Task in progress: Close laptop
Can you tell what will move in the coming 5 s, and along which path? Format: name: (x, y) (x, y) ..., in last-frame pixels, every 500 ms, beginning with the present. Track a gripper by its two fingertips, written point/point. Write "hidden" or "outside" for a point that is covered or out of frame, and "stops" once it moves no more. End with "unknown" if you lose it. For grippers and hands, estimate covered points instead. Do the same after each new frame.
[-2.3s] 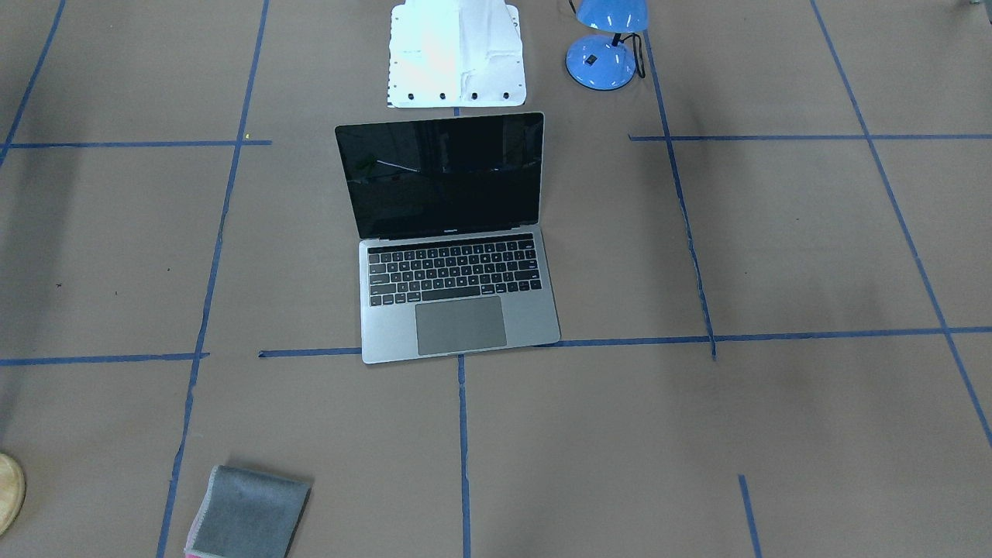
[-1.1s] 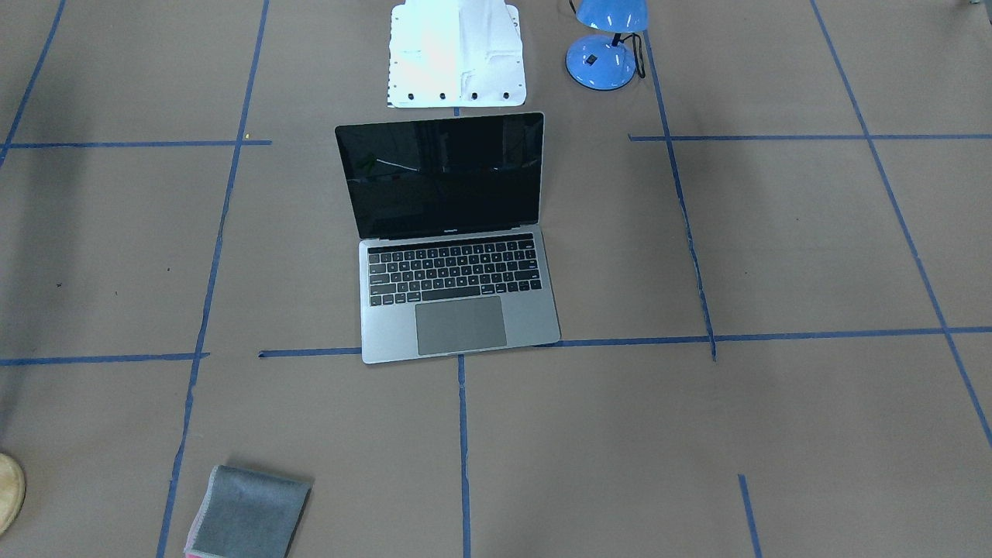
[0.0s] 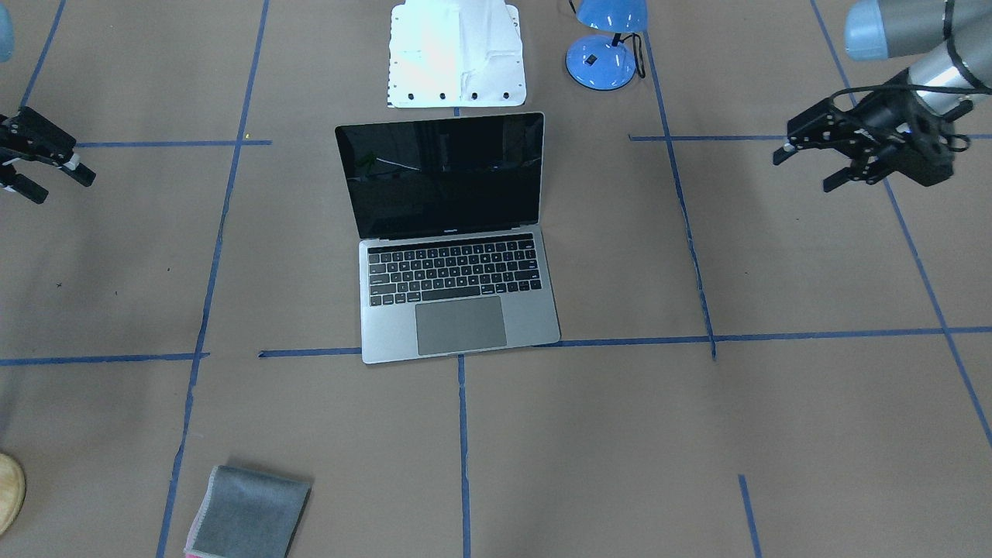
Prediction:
silver laptop: (449, 239) (449, 239) (449, 239) (449, 239) (449, 239) (449, 239) (449, 240) (449, 242) (451, 255) (454, 275) (456, 284)
robot's left gripper: (790, 183)/(745, 157) (685, 159)/(647, 134) (617, 126)/(605, 118) (559, 98)/(558, 98) (535, 103)/(534, 103) (530, 107)/(530, 107) (530, 109)/(529, 109) (529, 121)/(529, 121) (533, 148)/(533, 147) (540, 187)/(540, 187) (545, 233)/(545, 233)
robot's right gripper: (92, 177)/(46, 196) (188, 150)/(153, 167) (245, 129)/(230, 137) (291, 117)/(288, 119) (322, 114)/(322, 114) (341, 121)/(341, 121) (348, 127)/(348, 127) (351, 146)/(351, 146) (349, 164)/(349, 164) (365, 195)/(365, 196) (368, 238)/(368, 238)

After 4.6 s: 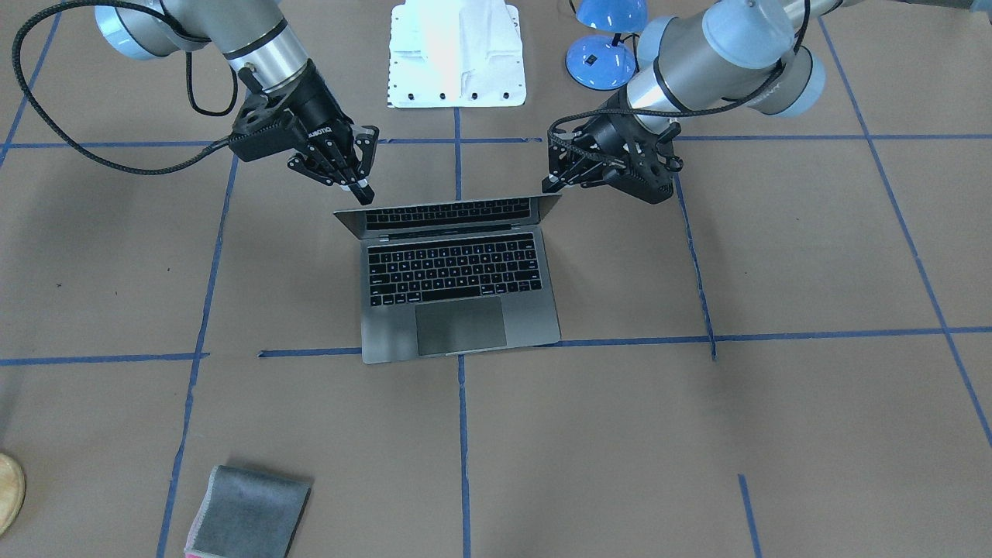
robot's left gripper: (542, 193)/(542, 193) (545, 240)/(544, 240) (545, 297)/(545, 297) (553, 327)/(553, 327) (581, 323)/(557, 323) (680, 300)/(623, 301) (878, 277)/(810, 267) outside/(983, 197) outside stops
robot's right gripper: (367, 201)/(366, 201) (372, 245)/(371, 245) (375, 289)/(375, 289) (380, 321)/(379, 321) (385, 317)/(368, 317) (317, 306)/(253, 304) (115, 284)/(36, 292) outside outside stops

